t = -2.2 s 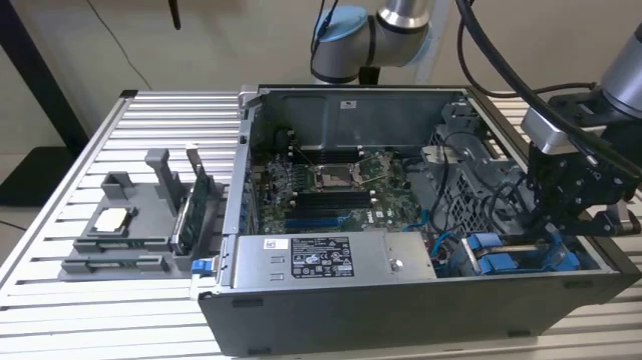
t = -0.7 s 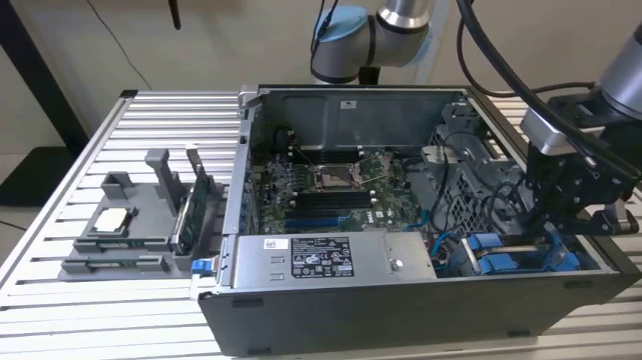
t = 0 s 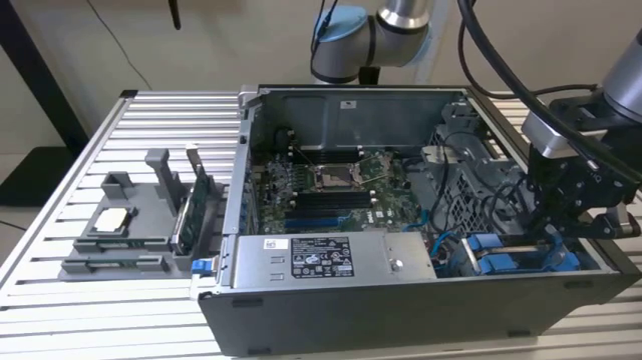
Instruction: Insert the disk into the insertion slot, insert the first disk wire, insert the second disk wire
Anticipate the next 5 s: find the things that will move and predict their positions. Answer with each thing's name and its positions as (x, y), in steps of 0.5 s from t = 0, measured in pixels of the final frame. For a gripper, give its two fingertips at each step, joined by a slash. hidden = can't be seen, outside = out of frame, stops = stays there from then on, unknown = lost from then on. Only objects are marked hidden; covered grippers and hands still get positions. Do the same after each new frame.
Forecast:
gripper: (532, 228)/(536, 235) (530, 231)/(535, 237) (528, 231)/(534, 240) (530, 226)/(538, 238) (534, 221)/(542, 233) (537, 217)/(546, 229) stops

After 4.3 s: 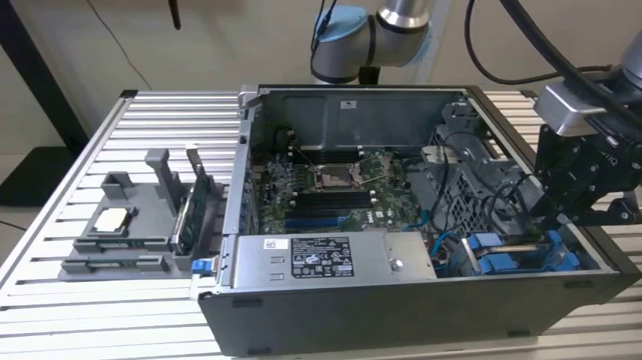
gripper: (539, 214)/(547, 226) (537, 214)/(545, 226) (535, 214)/(544, 225) (536, 213)/(545, 224) (542, 205)/(551, 217) (550, 194)/(560, 206) (555, 189)/(564, 200) (555, 188)/(564, 200) (558, 188)/(567, 199) stops

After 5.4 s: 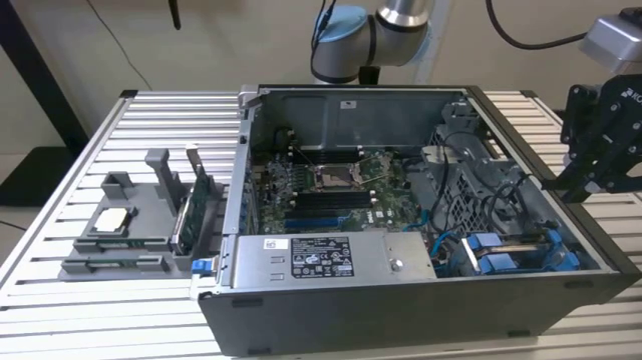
gripper: (561, 187)/(571, 199) (561, 187)/(571, 199) (562, 186)/(572, 198) (559, 182)/(568, 193) (554, 177)/(564, 188) (551, 173)/(560, 184) stops

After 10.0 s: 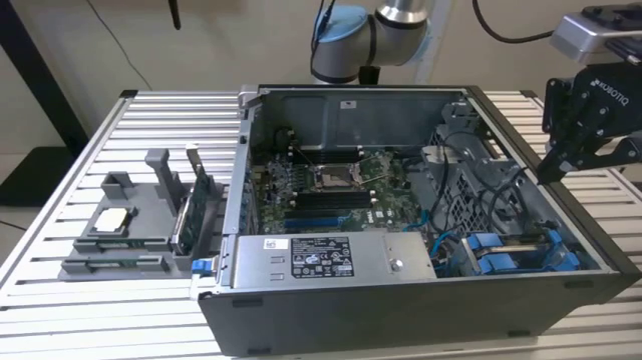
black disk cable: (504, 186) (503, 185) (502, 185) (501, 184) (496, 184) (491, 183) (486, 183) (482, 183) (478, 183) stops
gripper: (544, 174)/(547, 178) (542, 173)/(545, 177) (539, 172)/(542, 176) (535, 173)/(538, 177) (526, 174)/(529, 178) (517, 175)/(520, 179) (507, 177)/(510, 181) (501, 179)/(504, 183) (497, 181)/(500, 185) (495, 184)/(497, 188) (494, 186)/(497, 190)

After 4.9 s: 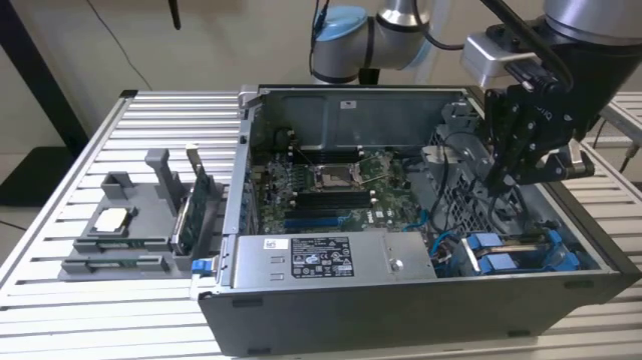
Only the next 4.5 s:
black disk cable: (476, 185) (479, 187) (483, 191) (489, 196) (494, 200) stops
gripper: (494, 186)/(497, 190) (496, 189)/(499, 193) (504, 196)/(507, 200) (512, 204)/(515, 209) (520, 214)/(523, 219) (524, 223)/(527, 228) stops

